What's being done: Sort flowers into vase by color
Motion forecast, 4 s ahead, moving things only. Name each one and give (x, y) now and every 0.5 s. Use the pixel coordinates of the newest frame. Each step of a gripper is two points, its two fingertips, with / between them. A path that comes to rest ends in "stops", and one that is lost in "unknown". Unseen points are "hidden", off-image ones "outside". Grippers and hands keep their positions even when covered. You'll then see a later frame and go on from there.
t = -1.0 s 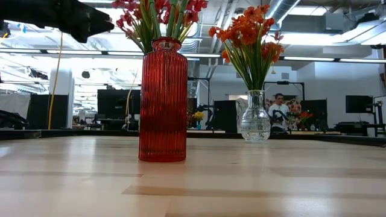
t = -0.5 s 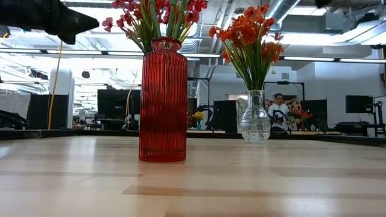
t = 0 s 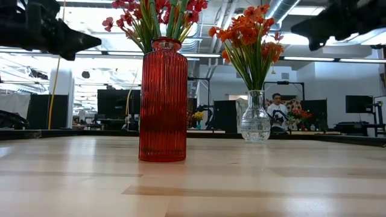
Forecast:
robot's left gripper: (101, 42)/(101, 42) (102, 56)/(102, 56) (101, 55)/(101, 55) (104, 55)/(104, 55) (105, 59)/(105, 59) stops
robot's right gripper: (292, 29)/(291, 30) (304, 36)/(304, 37) (305, 54)/(305, 54) (304, 60)/(303, 60) stops

